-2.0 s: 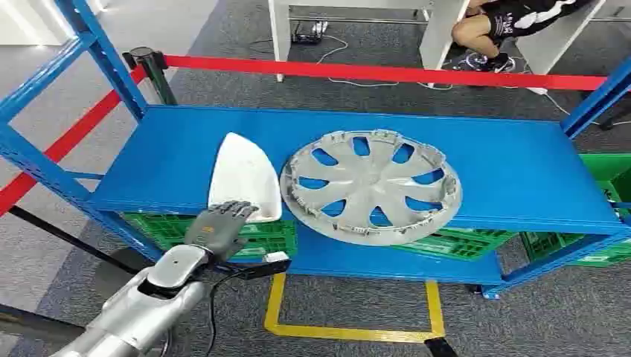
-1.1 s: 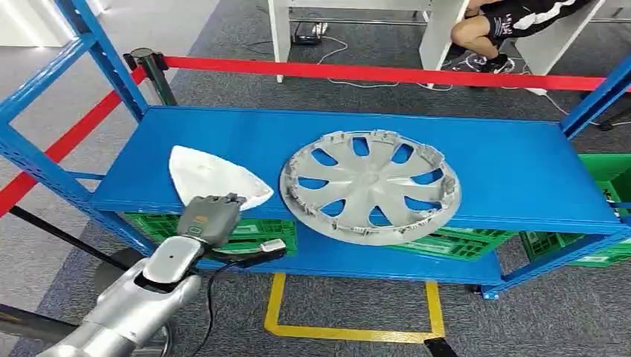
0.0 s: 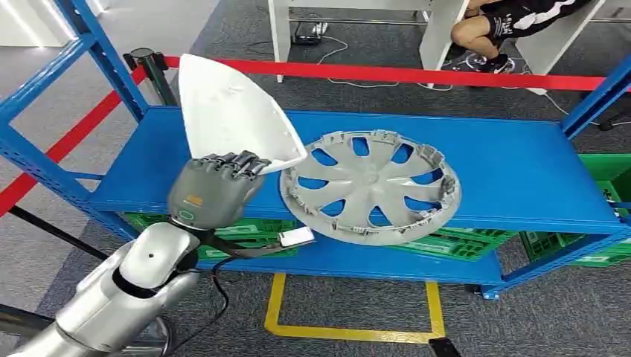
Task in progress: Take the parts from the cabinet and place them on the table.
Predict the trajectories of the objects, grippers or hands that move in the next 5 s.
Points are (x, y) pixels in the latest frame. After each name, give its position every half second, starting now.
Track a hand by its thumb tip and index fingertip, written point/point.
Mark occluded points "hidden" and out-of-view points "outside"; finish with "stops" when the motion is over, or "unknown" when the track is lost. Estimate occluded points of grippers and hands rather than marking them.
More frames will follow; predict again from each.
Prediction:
white plastic mirror cover: (234, 120) (221, 123) (200, 129) (174, 137) (147, 140) (139, 141) (131, 141) (123, 143) (112, 138) (113, 136) (118, 138)
left robot hand: (259, 178)/(269, 163) (250, 180)/(259, 165) (232, 186)/(239, 171) (206, 192)/(212, 176) (184, 191)/(187, 175) (178, 190)/(180, 175) (172, 190)/(173, 174) (167, 191)/(165, 176) (160, 187)/(156, 173) stops

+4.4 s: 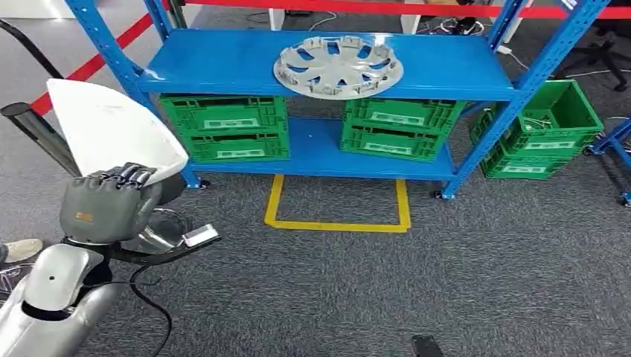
white plastic mirror cover: (112, 135) (117, 137) (122, 140) (128, 142) (134, 143) (140, 143) (139, 143) (128, 145) (111, 148) (95, 152) (82, 152)
left robot hand: (159, 184)/(155, 171) (161, 186)/(158, 172) (163, 187)/(161, 173) (167, 189)/(165, 174) (172, 191)/(170, 176) (176, 192)/(174, 177) (176, 192)/(173, 176) (166, 193)/(163, 177) (152, 196)/(148, 180) (139, 200)/(134, 184) (128, 199)/(122, 183)

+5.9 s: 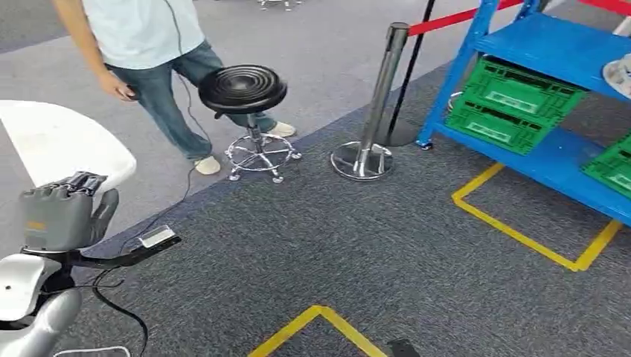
white plastic mirror cover: (62, 148) (64, 149) (65, 150) (68, 150) (68, 150) (66, 151) (54, 161) (52, 168) (54, 175) stops
left robot hand: (112, 191)/(106, 178) (113, 192)/(107, 178) (114, 192)/(108, 178) (116, 193)/(109, 179) (115, 191)/(109, 177) (113, 191)/(107, 177) (102, 191)/(96, 177) (100, 195)/(94, 180) (100, 200)/(95, 185) (99, 203)/(95, 187) (97, 204)/(95, 188)

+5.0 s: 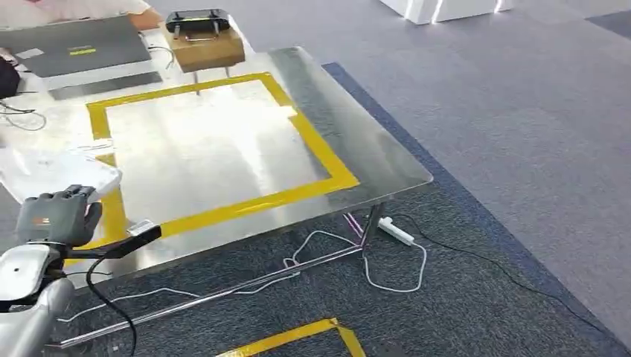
white plastic mirror cover: (55, 178) (87, 176) (115, 173) (105, 178) (77, 184) (67, 185) (53, 191) (55, 190) (60, 188) (81, 179) (137, 155)
left robot hand: (97, 204)/(95, 188) (127, 206)/(128, 191) (147, 206)/(152, 192) (138, 206)/(143, 192) (114, 207)/(119, 190) (101, 211)/(107, 191) (128, 223)/(109, 177) (79, 186)/(51, 169) (38, 159)/(4, 167) (27, 179)/(0, 191) (15, 210)/(0, 221)

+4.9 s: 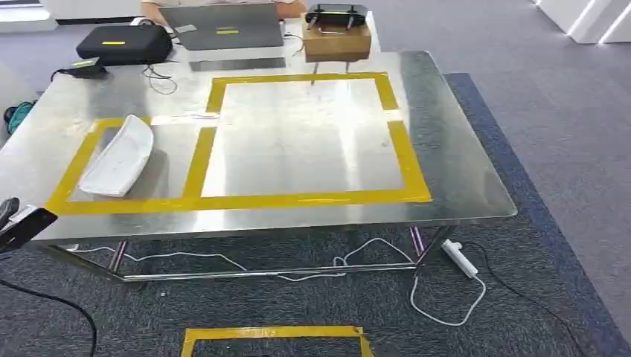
white plastic mirror cover: (119, 159) (210, 142) (271, 134) (338, 135) (408, 145) (477, 162) (543, 189) (601, 227) (627, 266) hidden hidden
left robot hand: (14, 201)/(0, 213) (19, 244)/(0, 251) outside (18, 330)/(0, 340) outside outside outside outside outside outside outside

